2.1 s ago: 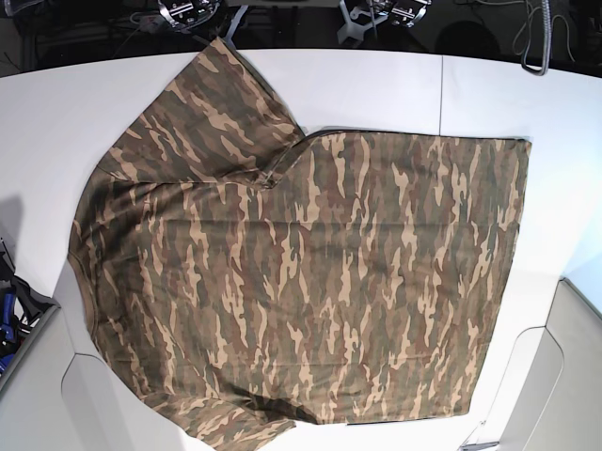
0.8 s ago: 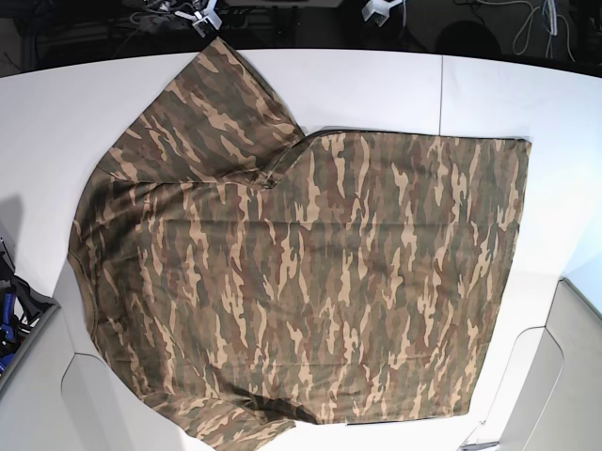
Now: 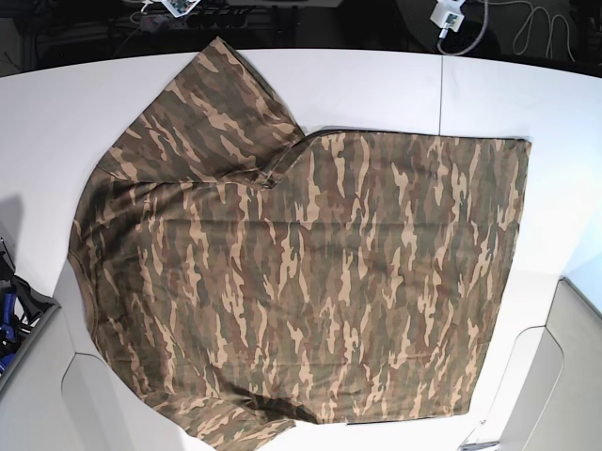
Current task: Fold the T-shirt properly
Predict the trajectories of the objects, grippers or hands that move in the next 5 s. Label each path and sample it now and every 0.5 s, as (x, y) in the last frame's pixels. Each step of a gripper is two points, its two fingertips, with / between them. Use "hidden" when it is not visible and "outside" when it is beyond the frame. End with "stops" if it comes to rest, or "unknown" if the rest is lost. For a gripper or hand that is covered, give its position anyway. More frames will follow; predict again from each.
camouflage T-shirt: (292, 261) (292, 261) (292, 261) (292, 261) (292, 261) (292, 261) (292, 261) (292, 261) (292, 262) (293, 264) (291, 294)
robot's left gripper: outside (462, 40)/(455, 37) (492, 65)/(470, 60) (503, 92)/(479, 85) (515, 108)/(485, 99) (539, 149)/(506, 140) (538, 146)/(512, 146) (509, 157)/(482, 154) (495, 163)/(494, 163) (523, 180)/(522, 179) (527, 234)/(526, 234)
robot's right gripper: outside (237, 30)/(236, 31) (145, 100)/(127, 105) (127, 89)/(103, 90) (185, 86)/(162, 88) (211, 100)/(187, 100) (209, 98)/(185, 99) (209, 98)/(185, 100) (200, 97)/(199, 97) (165, 132)/(165, 132) (132, 249)/(132, 249)

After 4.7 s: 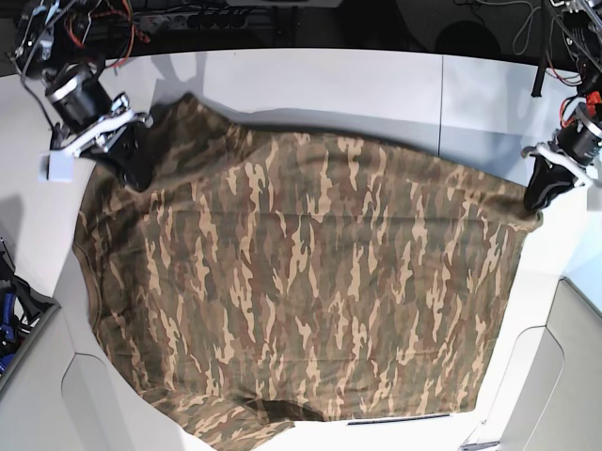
camouflage T-shirt: (291, 273) (292, 307) (292, 320) (293, 321) (293, 321) (293, 321) (293, 321) (292, 321) (288, 318) (277, 280) (274, 249)
robot's left gripper: (528, 207)/(527, 207) (522, 251)/(521, 251) (506, 288)/(505, 288) (512, 284)/(496, 287) (552, 248)/(541, 256) (537, 222)/(521, 234) (518, 234)/(499, 246) (469, 250)/(468, 251) (465, 244)/(464, 244) (481, 211)/(479, 211) (504, 171)/(503, 171)
robot's right gripper: (147, 180)/(146, 180) (132, 276)/(132, 276) (141, 333)/(141, 333) (156, 315)/(139, 309) (101, 256)/(88, 247) (77, 227)/(59, 211) (98, 245)/(83, 229) (112, 256)/(108, 252) (102, 255)/(101, 255) (86, 203)/(85, 202) (66, 168)/(66, 167)

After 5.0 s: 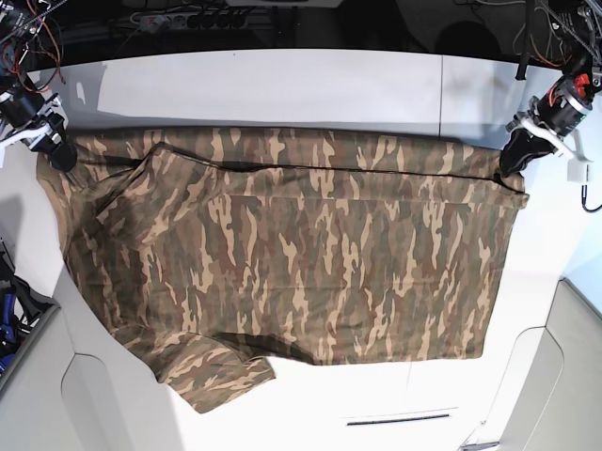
camouflage T-shirt: (274, 249) (274, 230) (274, 212) (275, 201) stops
robot's left gripper: (504, 171)/(503, 171) (506, 142)/(505, 142) (502, 126)/(501, 126) (513, 110)/(512, 110) (538, 114)/(524, 114) (563, 150)/(549, 151) (569, 218)/(547, 216) (540, 267)/(520, 269) (519, 278)/(501, 284) (493, 289)/(475, 296) (484, 292)/(483, 293)
robot's right gripper: (66, 168)/(66, 167) (66, 141)/(66, 141) (60, 125)/(59, 125) (62, 114)/(61, 113) (44, 118)/(36, 108) outside (15, 258)/(1, 249) (76, 307)/(54, 296) (86, 285)/(66, 273) (116, 292)/(96, 280) (111, 281)/(110, 281)

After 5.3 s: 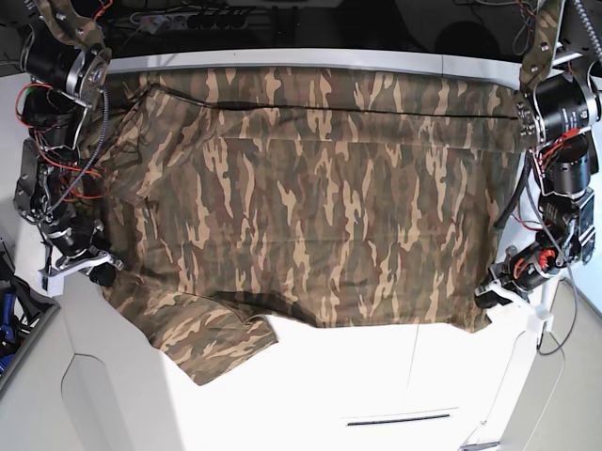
camouflage T-shirt: (275, 200) (273, 192) (271, 178) (267, 170) (267, 170) (268, 171) (268, 171) (271, 161) (275, 145) (277, 135) (277, 133)
robot's left gripper: (478, 309)/(477, 309) (484, 308)/(482, 309) (493, 276)/(491, 275) (488, 245)/(486, 244) (488, 245)/(486, 245) (481, 244)/(479, 244) (475, 239)/(474, 239) (490, 234)/(489, 233) (499, 201)/(498, 201) (497, 174)/(496, 173) (494, 178)/(484, 172)
robot's right gripper: (109, 285)/(108, 285) (87, 278)/(86, 278) (72, 251)/(71, 251) (75, 245)/(55, 240) (84, 296)/(64, 288) (154, 294)/(135, 286) (158, 284)/(157, 284) (136, 259)/(135, 259) (103, 213)/(103, 213) (112, 152)/(112, 152) (102, 148)/(86, 145)

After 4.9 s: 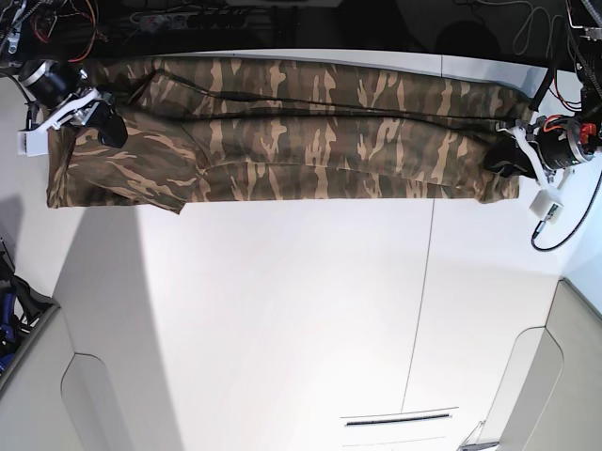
camouflage T-shirt: (277, 133) (277, 133) (277, 133) (279, 133) (279, 133) (283, 134) (286, 135) (289, 137) (290, 139) (271, 137) (254, 135)
robot's left gripper: (492, 173)/(482, 167) (538, 199)/(514, 190) (528, 154)/(503, 149) (542, 160)/(515, 155) (535, 154)/(510, 151) (514, 145)/(493, 143) (498, 139)/(495, 139) (520, 166)/(517, 165) (531, 202)/(528, 200) (433, 171)/(430, 168) (355, 153)/(352, 149)
robot's right gripper: (119, 145)/(103, 143) (62, 161)/(62, 161) (125, 145)/(124, 145) (135, 141)/(135, 141) (135, 142)/(135, 142) (135, 142)/(135, 142) (136, 147)/(136, 147) (141, 151)/(137, 150) (132, 174)/(120, 174) (72, 177)/(61, 175) (71, 165)/(50, 160)

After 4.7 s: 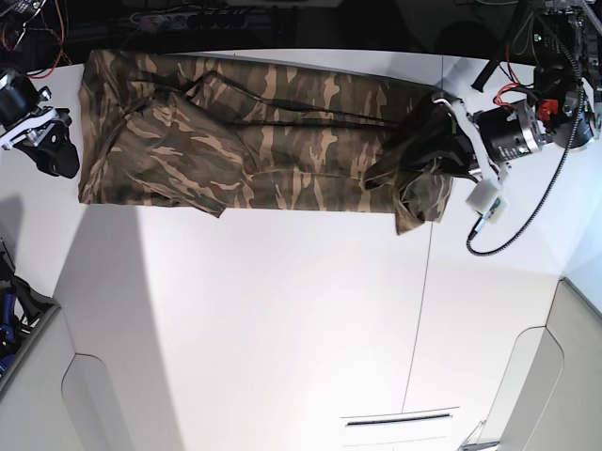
camouflage T-shirt: (261, 135) (251, 134) (245, 133) (245, 133) (245, 132) (217, 138) (134, 157) (110, 193) (131, 194) (156, 192) (167, 191)
robot's left gripper: (406, 165)/(403, 162) (327, 151)/(323, 147) (272, 144)/(254, 119) (237, 133)/(220, 107) (237, 134)/(220, 107) (289, 179)/(268, 154) (394, 199)/(370, 183) (308, 124)/(290, 110) (265, 135)/(247, 119) (265, 125)/(247, 110) (239, 124)/(239, 123)
robot's right gripper: (71, 174)/(58, 172) (75, 152)/(55, 146) (80, 142)/(63, 135) (96, 138)/(81, 130) (134, 141)/(118, 136) (122, 137)/(120, 136) (19, 189)/(17, 189) (14, 259)/(12, 259) (163, 220)/(147, 231) (271, 153)/(257, 171) (135, 259)/(134, 259)

